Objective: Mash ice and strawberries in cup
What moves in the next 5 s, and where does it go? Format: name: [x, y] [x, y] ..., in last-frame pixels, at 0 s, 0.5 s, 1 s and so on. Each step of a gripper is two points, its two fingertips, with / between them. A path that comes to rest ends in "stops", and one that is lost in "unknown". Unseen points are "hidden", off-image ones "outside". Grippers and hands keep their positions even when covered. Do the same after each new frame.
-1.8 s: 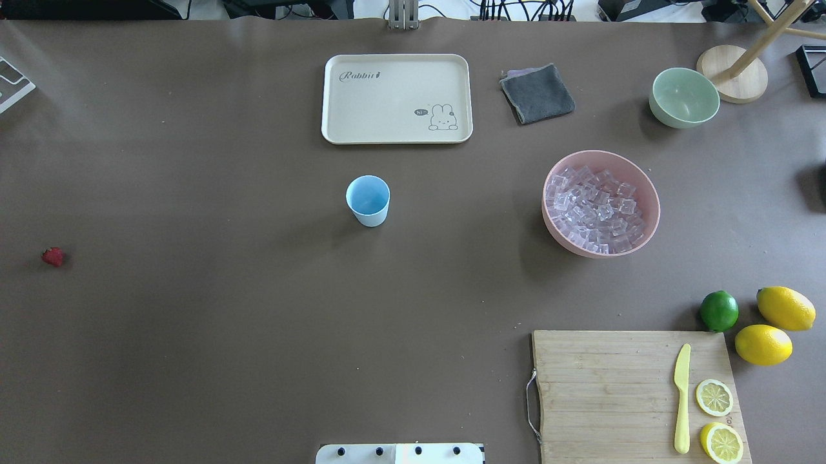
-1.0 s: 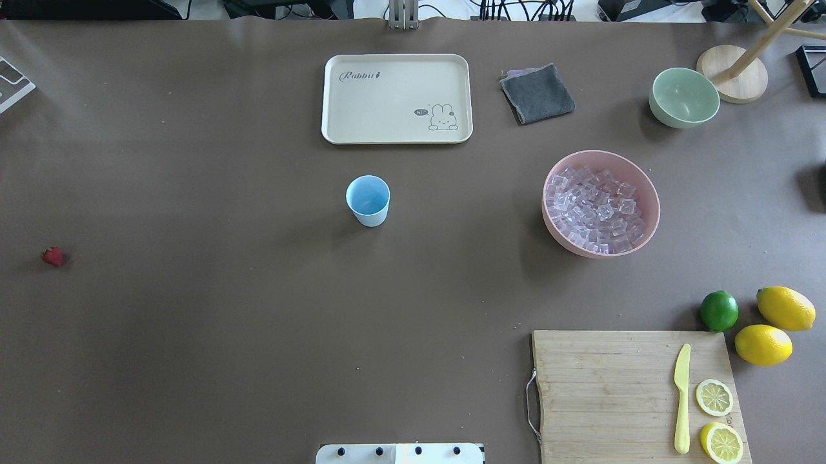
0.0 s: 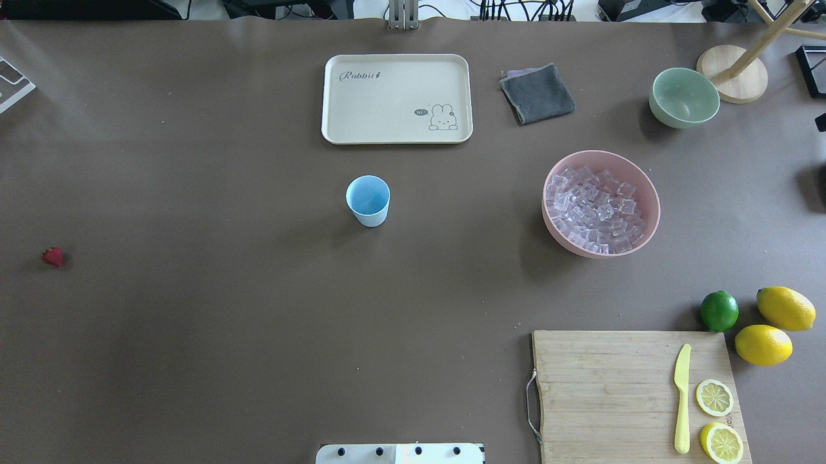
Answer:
clear ice cube: [604, 213] [604, 213] [604, 213] [604, 213] [604, 213] [604, 213] [604, 213] [604, 213] [605, 215] [607, 209] [596, 193]
robot's right gripper: [821, 126]/outside [702, 157]/[747, 141] [630, 179]/[673, 163] [598, 203]/[639, 190] [597, 212]/[629, 201] [598, 215]/[623, 206] [598, 214]/[621, 206] [591, 210]/[614, 201] [595, 212]/[612, 206] [595, 211]/[610, 206] [592, 193]/[606, 188]

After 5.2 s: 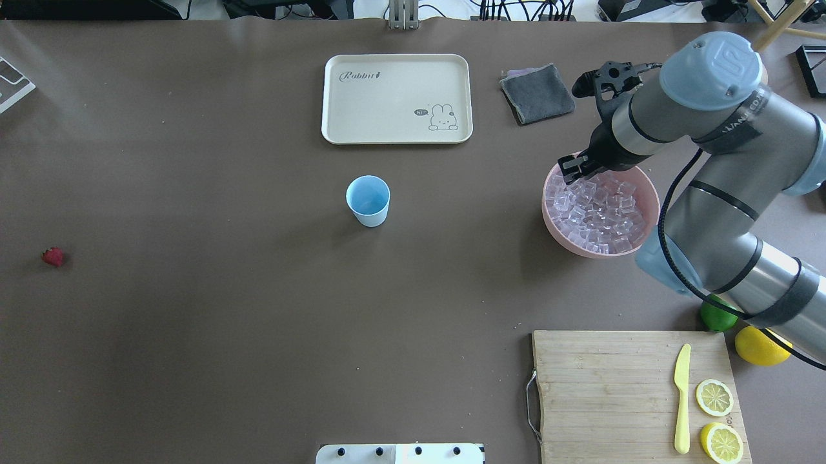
clear ice cube: [583, 180] [483, 168] hidden hidden hidden hidden [369, 210] stops
robot's right gripper: [566, 180]/[582, 175] [470, 166]/[487, 164] [388, 163]/[405, 164] [365, 182]/[381, 183] [358, 193]/[377, 194] [360, 190]/[410, 190] [458, 181]/[508, 174] [568, 179]/[617, 166] [620, 205]/[670, 185] [614, 221]/[661, 198] [595, 215]/[638, 192]

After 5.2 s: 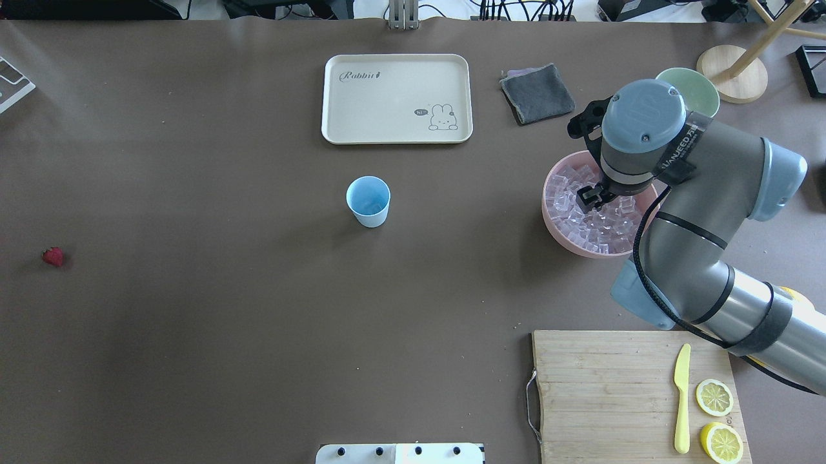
robot's right gripper: [597, 206]/[640, 183] [603, 197]/[648, 177] [608, 196]/[645, 179] [606, 203]/[637, 189] [613, 204]/[632, 195] [618, 200]/[632, 194] [624, 194]/[626, 193] [610, 203]/[638, 189] [608, 208]/[636, 194] [613, 207]/[632, 197] [621, 202]/[630, 197]

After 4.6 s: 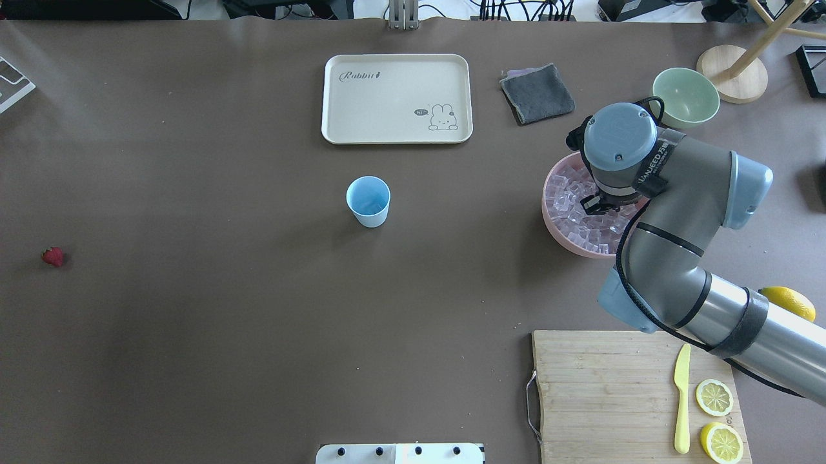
robot's right gripper: [615, 206]/[632, 198] [624, 199]/[631, 196] [626, 191]/[632, 188] [612, 205]/[638, 192] [610, 220]/[636, 209] [611, 228]/[635, 217] [612, 228]/[628, 221] [621, 219]/[622, 219] [611, 218]/[634, 206] [608, 225]/[633, 212] [605, 232]/[627, 220]

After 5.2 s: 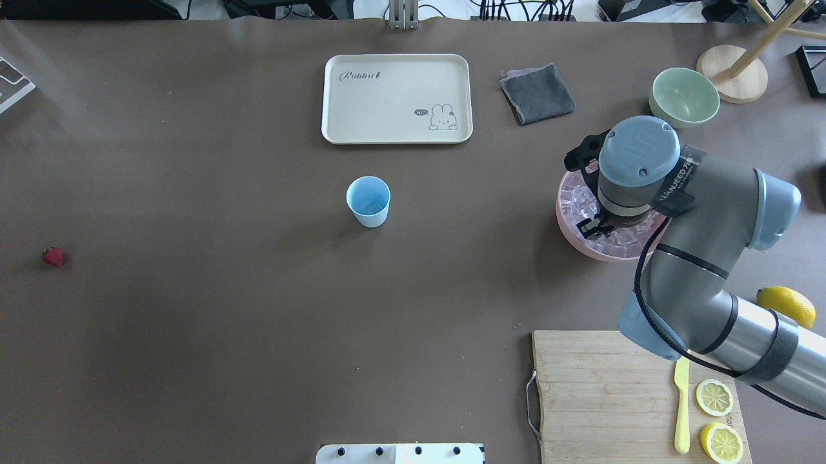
clear ice cube: [610, 242] [610, 242] [610, 242] [610, 243] [610, 243] [610, 245] [614, 245] [612, 220] [557, 177] [463, 164] [400, 182]
robot's right gripper: [604, 231]/[625, 220] [609, 229]/[631, 217] [613, 230]/[635, 219] [618, 231]/[632, 223] [614, 232]/[631, 223] [612, 236]/[630, 227] [617, 236]/[629, 229] [616, 216]/[628, 209] [552, 164]/[566, 158] [444, 156]/[458, 154] [374, 173]/[388, 173]

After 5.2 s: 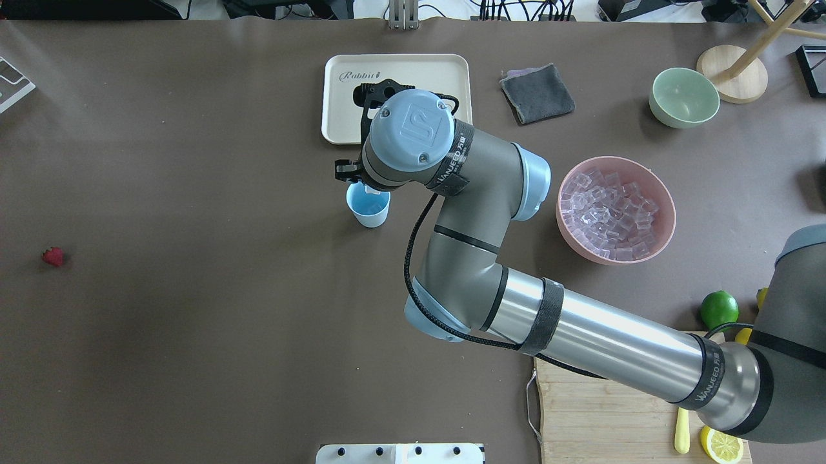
clear ice cube: [373, 189] [368, 200] [368, 207] stops
robot's right gripper: [365, 177]/[379, 177] [361, 180]/[376, 180] [356, 179]/[403, 180] [461, 185]/[511, 179] [565, 197]/[615, 187] [603, 211]/[653, 196] [610, 218]/[659, 201] [608, 227]/[655, 209] [620, 229]/[648, 216] stops

